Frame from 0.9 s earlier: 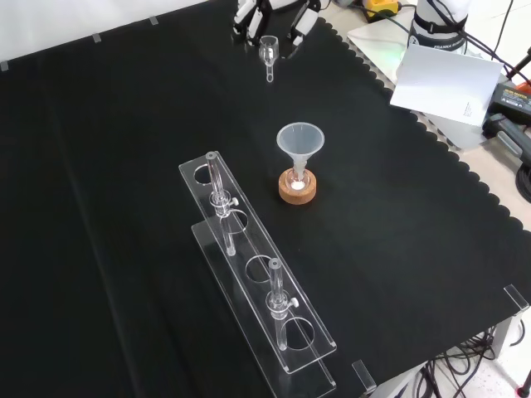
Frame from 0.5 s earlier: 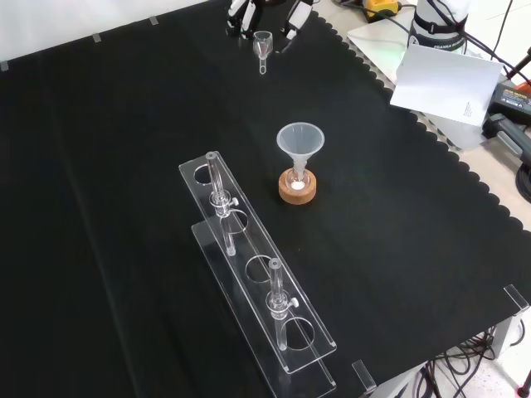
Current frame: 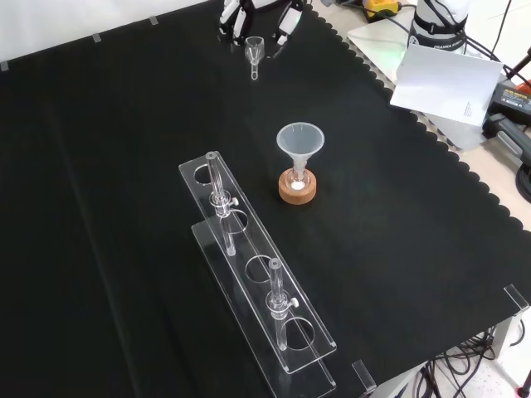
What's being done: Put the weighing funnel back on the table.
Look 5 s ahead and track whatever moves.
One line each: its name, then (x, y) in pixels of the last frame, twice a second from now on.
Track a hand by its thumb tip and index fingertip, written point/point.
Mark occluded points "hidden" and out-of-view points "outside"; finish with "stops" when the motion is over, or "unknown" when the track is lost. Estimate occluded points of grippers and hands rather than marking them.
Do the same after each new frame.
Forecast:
clear glass weighing funnel: (255, 55) (235, 60) (217, 71) (201, 98) (186, 123) (185, 140) (185, 156) (186, 163) (187, 170) (187, 172) (188, 174)
five-fingered robot hand: (270, 57)/(239, 50) (251, 61)/(219, 54) (233, 72)/(202, 67) (217, 99)/(186, 95) (202, 124)/(172, 120) (200, 141)/(171, 138) (198, 156)/(170, 155) (199, 163)/(172, 163) (201, 169)/(173, 171) (201, 171)/(173, 173) (202, 172)/(174, 175)

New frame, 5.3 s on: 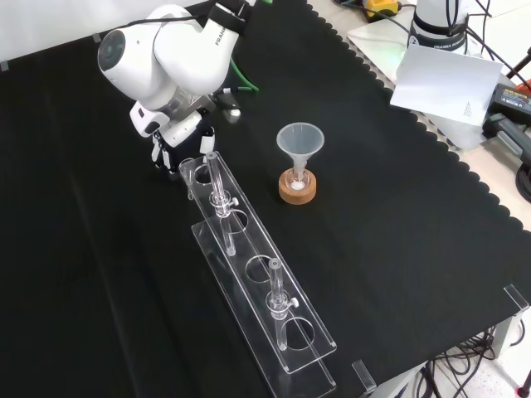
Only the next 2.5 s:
five-fingered robot hand: (202, 173)/(174, 177) (205, 174)/(175, 179) (207, 175)/(175, 182) (209, 170)/(164, 177) (212, 161)/(158, 164) (215, 150)/(159, 148)

